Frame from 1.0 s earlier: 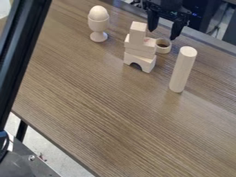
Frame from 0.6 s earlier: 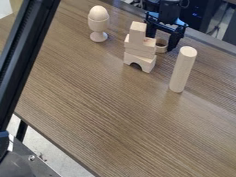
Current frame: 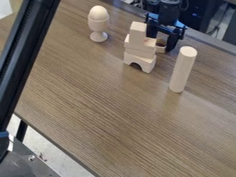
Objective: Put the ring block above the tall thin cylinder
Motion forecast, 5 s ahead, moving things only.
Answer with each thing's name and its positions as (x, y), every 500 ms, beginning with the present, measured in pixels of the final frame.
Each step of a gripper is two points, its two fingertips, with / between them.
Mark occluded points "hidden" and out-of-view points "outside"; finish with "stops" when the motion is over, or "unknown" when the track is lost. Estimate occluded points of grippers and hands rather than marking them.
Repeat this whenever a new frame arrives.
wooden ring block: (160, 45) (162, 46) (173, 25) (183, 16) (196, 14) (201, 24) (197, 34) (195, 35) (195, 35) (193, 40) (191, 44)
black robot gripper: (150, 45)/(167, 52) (151, 45)/(169, 52) (162, 26)/(181, 33) (171, 17)/(192, 25) (183, 14)/(206, 24) (187, 23)/(211, 34) (183, 33)/(207, 45) (181, 34)/(205, 47) (181, 34)/(205, 46) (179, 38)/(203, 51) (178, 42)/(201, 55)

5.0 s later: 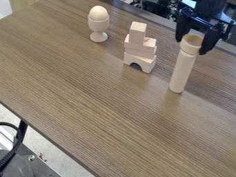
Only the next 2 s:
wooden ring block: (191, 44) (193, 43) (189, 42) (186, 44) (185, 45)
black robot gripper: (178, 42)/(201, 55) (180, 41)/(203, 54) (176, 41)/(198, 54) (172, 42)/(195, 55) (171, 43)/(195, 56)

